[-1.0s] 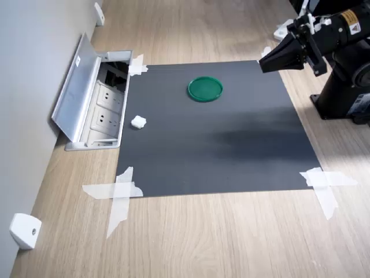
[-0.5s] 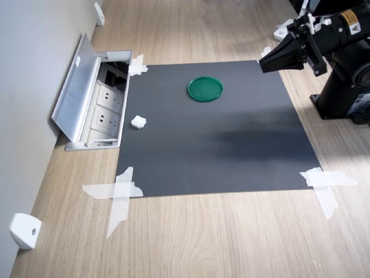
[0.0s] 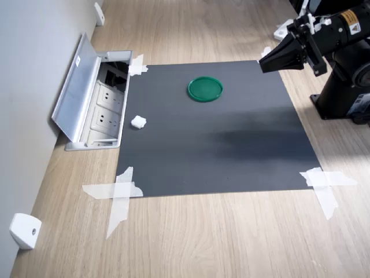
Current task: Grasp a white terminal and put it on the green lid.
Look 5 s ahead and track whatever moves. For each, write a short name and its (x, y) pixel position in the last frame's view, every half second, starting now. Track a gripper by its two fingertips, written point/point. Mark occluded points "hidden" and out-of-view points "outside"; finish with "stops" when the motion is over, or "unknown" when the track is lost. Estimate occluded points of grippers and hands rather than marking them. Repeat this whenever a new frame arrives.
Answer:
white terminal block: (139, 122) (139, 122) (139, 122) (139, 122) (139, 122) (139, 122) (139, 122) (139, 122) (139, 122) (152, 111) (169, 98)
black robot gripper: (263, 71)/(260, 63) (263, 72)/(260, 63) (263, 72)/(260, 63) (264, 74)/(260, 66) (246, 70)/(241, 64) (202, 78)/(198, 71) (159, 103)/(157, 93) (146, 124)/(145, 111) (142, 132)/(141, 117) (156, 121)/(153, 108) (173, 106)/(170, 95)

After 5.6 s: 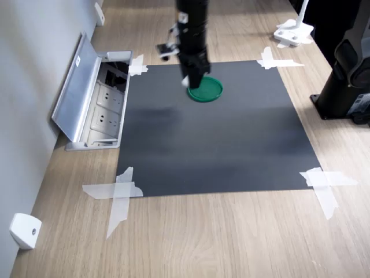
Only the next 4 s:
white terminal block: (189, 82) (211, 82) (207, 84) (205, 85) stops
black robot gripper: (194, 87)/(189, 79) (215, 88)/(209, 79) (211, 89)/(204, 80) (202, 70)/(195, 61) (191, 45)/(186, 36) (223, 37)/(219, 28) (251, 43)/(248, 33) (258, 51)/(255, 41) (263, 57)/(261, 47)

